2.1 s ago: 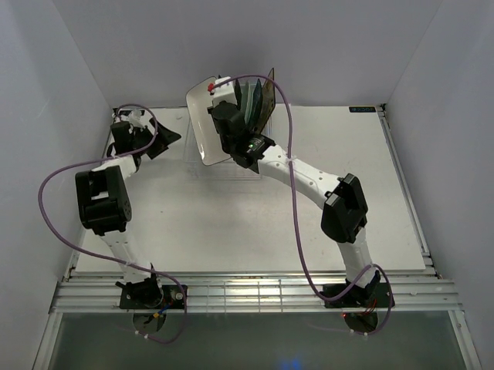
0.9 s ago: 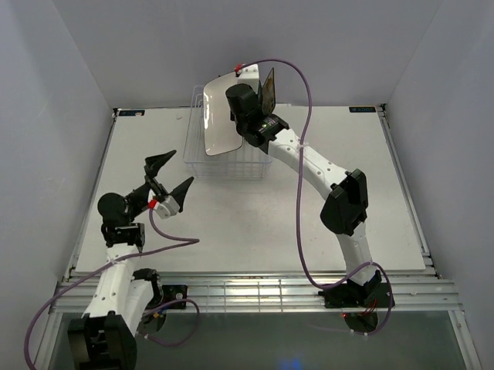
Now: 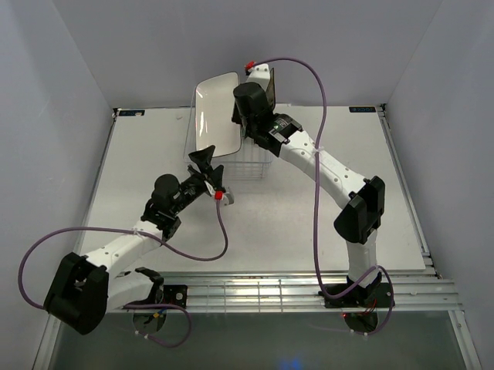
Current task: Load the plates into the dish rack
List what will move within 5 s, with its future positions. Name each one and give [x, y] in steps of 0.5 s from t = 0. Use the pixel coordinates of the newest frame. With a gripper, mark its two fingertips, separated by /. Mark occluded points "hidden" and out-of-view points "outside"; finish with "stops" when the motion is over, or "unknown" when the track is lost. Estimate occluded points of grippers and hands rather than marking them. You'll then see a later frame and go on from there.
white rectangular plate: [218, 115] [218, 117] [216, 116] [217, 115] [220, 114] [230, 117] [235, 112] [232, 110] [229, 107] stops
robot's left gripper: [215, 147]/[223, 165] [219, 143]/[226, 156] [220, 144]/[223, 149] [220, 139]/[222, 142] [221, 141]/[223, 143] [231, 142]/[232, 145] [234, 136]/[235, 139] [234, 132]/[235, 135] [228, 130]/[230, 133] stops
robot's right gripper: [239, 105]/[239, 105] [238, 108]/[238, 108] [236, 108]/[236, 108] [237, 104]/[237, 104] [239, 108]/[239, 108] [251, 113]/[251, 113] [256, 109]/[256, 109] [254, 107]/[256, 108] [241, 119]/[248, 121] [241, 123]/[247, 124] [244, 127]/[245, 127]

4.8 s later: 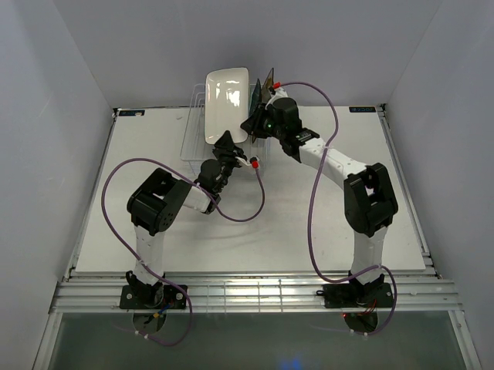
white rectangular plate: [227, 106] [227, 106] [213, 101] [192, 99] [188, 106] [193, 116] [186, 117] [184, 122] [184, 122] [185, 114] [186, 104]
robot's left gripper: [228, 130]/[230, 133] [229, 131]/[230, 133] [218, 125]/[220, 127] [197, 126]/[200, 128] [195, 129]/[198, 132] [201, 131]/[204, 134] [190, 129]/[194, 131] [188, 129]/[192, 131] [188, 127]/[191, 128] [189, 119]/[192, 121] [187, 112]/[190, 114]
robot's right gripper: [242, 126]/[244, 126] [244, 127]/[245, 127] [230, 117]/[231, 117] [208, 114]/[210, 114] [203, 111]/[206, 111] [205, 107]/[207, 108] [197, 112]/[197, 112] [202, 119]/[205, 119] [221, 128]/[225, 128] [214, 149]/[216, 149] [198, 147]/[199, 147]

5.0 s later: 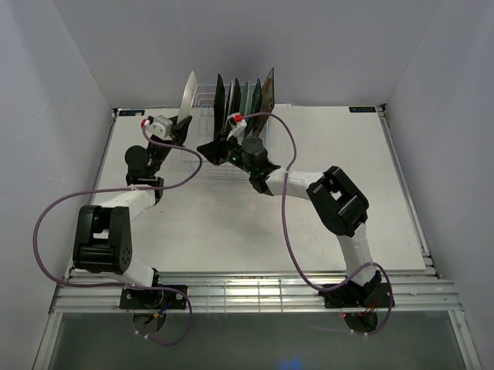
white rectangular plate: [186, 103] [186, 104] [186, 105] [187, 107] [194, 111] [195, 109] [198, 104] [202, 101] [205, 93] [206, 93] [209, 94]
robot's left gripper: [187, 112]/[190, 114] [183, 108]/[187, 110] [183, 111]/[187, 112] [184, 112]/[188, 113] [191, 112]/[194, 113] [192, 109]/[195, 110] [194, 104]/[196, 105] [199, 100]/[202, 101] [202, 94]/[204, 94] [203, 95]/[206, 96] [209, 99]/[212, 100]
robot's right gripper: [198, 147]/[199, 147] [186, 140]/[186, 140] [177, 135]/[177, 135] [185, 136]/[185, 136] [193, 137]/[193, 137] [198, 132]/[198, 132] [198, 128]/[198, 128] [205, 135]/[205, 135] [222, 152]/[222, 152] [239, 172]/[239, 172] [241, 175]/[241, 175]

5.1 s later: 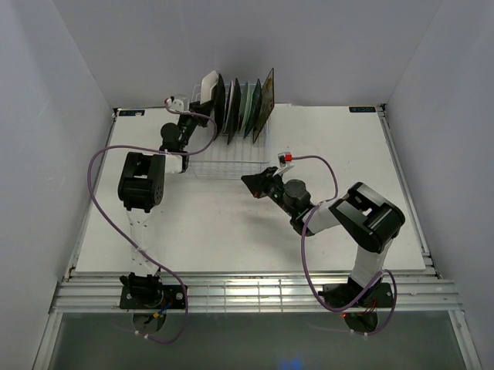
white rectangular plate: [209, 94] [211, 94] [208, 103] [206, 106] [205, 111] [204, 116] [204, 120] [205, 121] stops
robot's left gripper: [210, 99]/[212, 100] [211, 97]/[214, 98] [208, 98]/[211, 98] [207, 107]/[210, 108] [208, 125]/[210, 126] [204, 133]/[211, 136] [202, 129]/[210, 132] [202, 120]/[210, 123] [200, 123]/[209, 127] [200, 125]/[208, 130] [199, 120]/[206, 123]
robot's right gripper: [242, 176]/[242, 176] [244, 179]/[244, 179] [245, 180]/[245, 180] [248, 183]/[248, 183] [248, 183]/[248, 183] [247, 185]/[247, 185] [248, 187]/[248, 187] [249, 188]/[249, 188] [251, 193]/[251, 193] [253, 196]/[253, 196] [254, 196]/[254, 196]

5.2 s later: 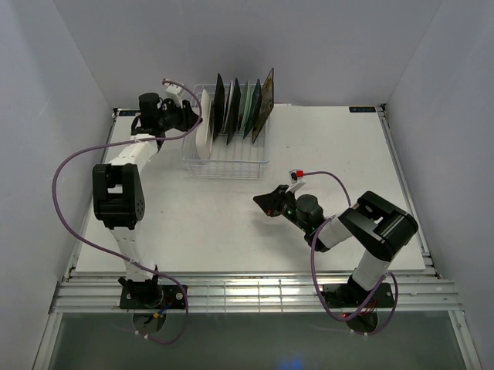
robot's left gripper: [197, 117]/[203, 119] [198, 123]/[207, 127] [205, 126]/[210, 127] [205, 124]/[210, 125] [206, 121]/[211, 121] [204, 115]/[208, 114] [203, 113]/[206, 112] [205, 111]/[209, 110] [204, 108]/[208, 108] [203, 114]/[207, 113] [203, 118]/[206, 118]

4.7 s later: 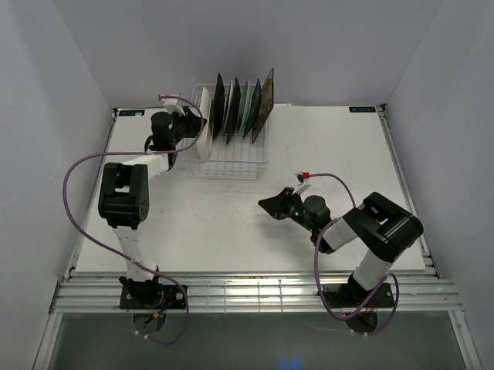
robot's left gripper: [202, 119]/[206, 119] [203, 116]/[206, 116] [203, 109]/[206, 108] [201, 78]/[204, 78] [186, 88]/[197, 88] [166, 88]/[181, 89] [180, 113]/[192, 111] [186, 115]/[191, 114] [187, 116]/[191, 116] [190, 117]/[193, 117] [196, 120]/[199, 119]
robot's right gripper: [258, 200]/[258, 200] [257, 199]/[257, 199] [258, 196]/[258, 196] [258, 195]/[258, 195] [258, 194]/[258, 194] [258, 193]/[258, 193] [258, 190]/[258, 190] [257, 192]/[257, 192] [257, 194]/[257, 194] [256, 197]/[256, 197] [255, 198]/[255, 198]

